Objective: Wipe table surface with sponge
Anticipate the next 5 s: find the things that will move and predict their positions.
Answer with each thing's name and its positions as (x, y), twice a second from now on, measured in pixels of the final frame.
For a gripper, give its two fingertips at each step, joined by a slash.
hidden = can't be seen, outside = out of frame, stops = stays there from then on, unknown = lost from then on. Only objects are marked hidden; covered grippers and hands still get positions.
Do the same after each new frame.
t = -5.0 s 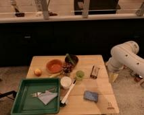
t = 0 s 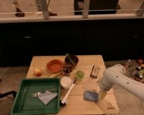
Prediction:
robot's right gripper: (101, 100)/(98, 83) (100, 101)/(97, 85) (98, 103)/(96, 87) (98, 101)/(96, 89) (97, 96)/(97, 94) (97, 94)/(97, 92) (99, 99)/(98, 88) (102, 103)/(100, 87) (104, 105)/(101, 88) (103, 108)/(94, 91) (99, 108)/(89, 92)

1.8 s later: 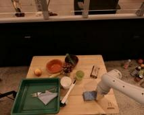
blue sponge: (90, 96) (90, 95) (91, 96) (93, 96) (93, 96) (93, 96) (93, 96) (93, 95) (93, 95) (93, 94) (93, 93)
robot's right gripper: (98, 99)/(97, 92) (97, 94)/(97, 93) (98, 97)/(97, 90) (101, 102)/(100, 87) (103, 104)/(101, 88) (104, 107)/(97, 90) (100, 108)/(90, 92) (99, 105)/(88, 90) (98, 104)/(88, 90) (96, 102)/(90, 92) (95, 100)/(92, 95)

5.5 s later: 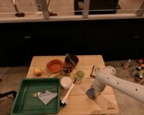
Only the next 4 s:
blue sponge: (93, 92) (94, 90) (94, 90) (92, 92) (91, 94) (96, 95) (98, 92) (94, 88) (92, 91)
robot's right gripper: (94, 93)/(93, 92) (95, 92)/(94, 91) (95, 90)/(94, 90) (94, 91)/(93, 90) (92, 93)/(91, 92) (94, 96)/(93, 95) (100, 94)/(99, 93) (97, 87)/(96, 86) (91, 90)/(90, 89)

